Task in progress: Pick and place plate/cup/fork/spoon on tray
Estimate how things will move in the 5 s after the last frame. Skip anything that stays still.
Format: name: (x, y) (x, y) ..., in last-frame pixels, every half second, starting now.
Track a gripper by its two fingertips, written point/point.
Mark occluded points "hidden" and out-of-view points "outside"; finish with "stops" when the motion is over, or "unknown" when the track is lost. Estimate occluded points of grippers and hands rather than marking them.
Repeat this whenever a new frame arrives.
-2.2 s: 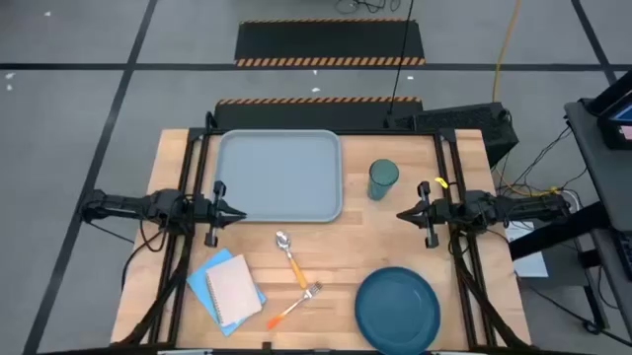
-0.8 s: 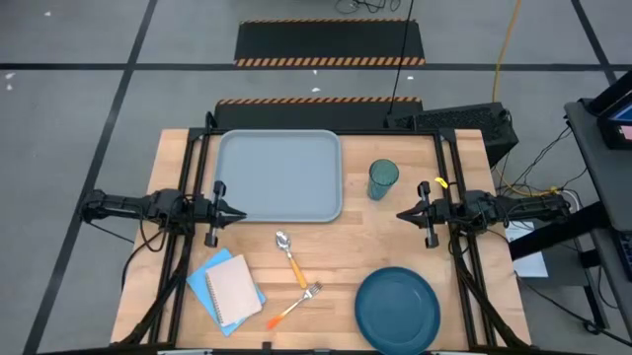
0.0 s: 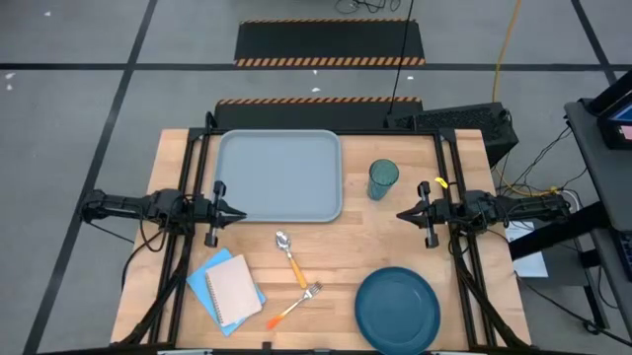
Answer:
robot's left gripper: (246, 216)/(246, 218) (246, 216)/(246, 218) (246, 216)/(246, 218) (246, 216)/(246, 218) (246, 216)/(246, 218) (246, 216)/(246, 218) (246, 215)/(245, 217) (242, 211)/(242, 213) (241, 198)/(240, 200) (262, 193)/(262, 195) (281, 207)/(281, 209)
robot's right gripper: (396, 218)/(396, 218) (396, 218)/(396, 218) (396, 218)/(396, 218) (397, 217)/(397, 217) (400, 212)/(400, 212) (407, 186)/(407, 186) (386, 177)/(386, 177) (369, 179)/(369, 179) (366, 184)/(366, 184) (363, 185)/(363, 184) (359, 190)/(362, 182)

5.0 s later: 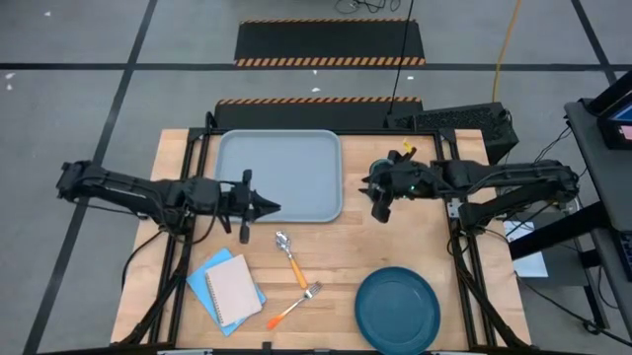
robot's left gripper: (281, 207)/(281, 209) (282, 205)/(282, 207) (281, 195)/(281, 197) (281, 191)/(282, 193) (288, 188)/(289, 191) (289, 187)/(289, 189) stops
robot's right gripper: (359, 190)/(362, 182) (362, 184)/(366, 171) (375, 185)/(378, 169) (378, 188)/(380, 172) (378, 189)/(380, 174) (382, 187)/(383, 178) (382, 183)/(382, 183) (382, 183)/(382, 183) (382, 186)/(383, 180) (384, 190)/(384, 185) (382, 190)/(382, 189)

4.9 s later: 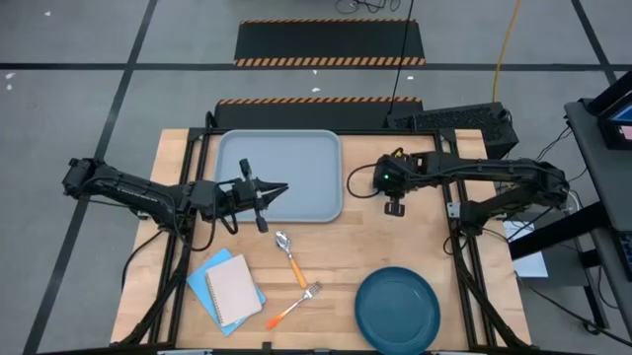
teal plastic cup: hidden hidden (360, 160) (354, 155) (342, 148) (332, 142) (327, 142) stops
robot's left gripper: (288, 184)/(289, 186) (288, 180)/(289, 182) (288, 183)/(289, 185) (289, 186)/(289, 188) (289, 192)/(290, 194) (289, 198)/(290, 200) stops
robot's right gripper: (383, 188)/(383, 188) (372, 188)/(372, 188) (368, 179)/(368, 179) (359, 166)/(359, 166) (347, 162)/(347, 162) (335, 151)/(335, 151) (329, 149)/(329, 149) (330, 142)/(330, 142) stops

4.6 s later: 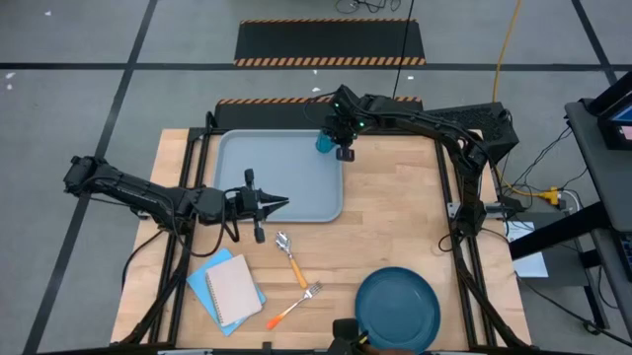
robot's left gripper: (289, 199)/(289, 201) (289, 199)/(289, 201) (289, 199)/(289, 201) (289, 199)/(289, 201) (289, 199)/(289, 201) (289, 199)/(289, 201) (289, 198)/(289, 201) (288, 209)/(288, 211) (283, 236)/(283, 238) (285, 245)/(285, 247) (283, 244)/(283, 246)
robot's right gripper: (331, 141)/(331, 140) (332, 142)/(332, 140) (330, 141)/(330, 134) (328, 142)/(329, 131) (332, 138)/(333, 127) (343, 147)/(346, 135) (362, 216)/(363, 203) (367, 285)/(367, 271) (372, 329)/(372, 315) outside outside/(377, 344)

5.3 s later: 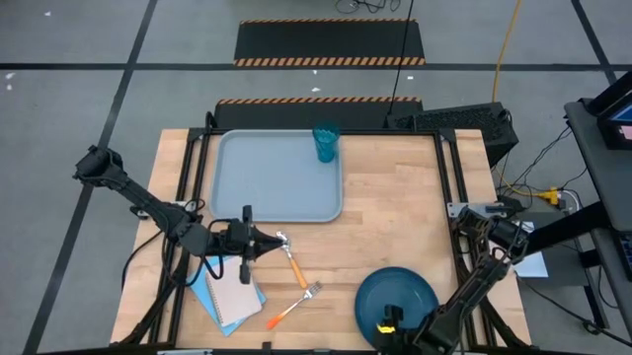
dark blue round plate: (397, 311) (397, 297) (387, 279) (385, 269) (368, 251) (341, 236) (318, 221) (296, 205) (282, 194) (282, 189) (282, 186)
robot's left gripper: (283, 242)/(283, 244) (283, 241)/(283, 244) (283, 240)/(283, 243) (283, 236)/(283, 239) (280, 242)/(280, 245) (281, 229)/(281, 231) (274, 201)/(275, 204) (272, 194)/(272, 197) stops
robot's right gripper: (372, 352)/(372, 337) (376, 339)/(377, 330) (383, 321)/(383, 321) (382, 307)/(382, 307) (369, 289)/(369, 289) (350, 271)/(350, 271) (323, 249)/(323, 249) (309, 229)/(309, 229) (299, 223)/(299, 223) (298, 212)/(298, 212) (300, 211)/(298, 208)

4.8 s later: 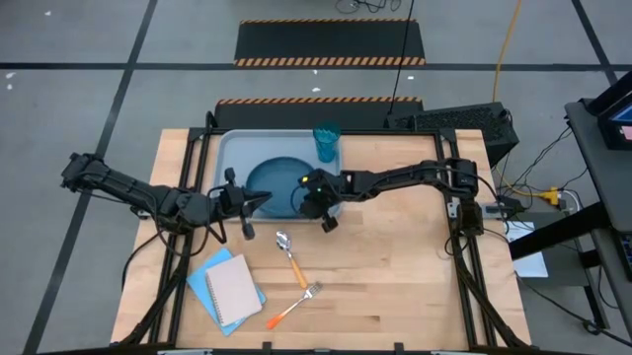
robot's left gripper: (272, 193)/(273, 195) (272, 192)/(273, 194) (272, 190)/(272, 192) (283, 207)/(283, 209) (251, 213)/(252, 214) (251, 206)/(252, 208) (254, 201)/(254, 203) (252, 201)/(253, 202) (272, 204)/(272, 205) (283, 220)/(283, 220) (287, 255)/(287, 255)
robot's right gripper: (300, 211)/(299, 209) (300, 203)/(299, 200) (331, 204)/(330, 201) (365, 210)/(365, 206) (370, 205)/(370, 201) (369, 204)/(369, 200) (368, 203)/(368, 200) (368, 203)/(368, 200) (368, 205)/(368, 201) (368, 231)/(368, 227) (361, 250)/(360, 245)

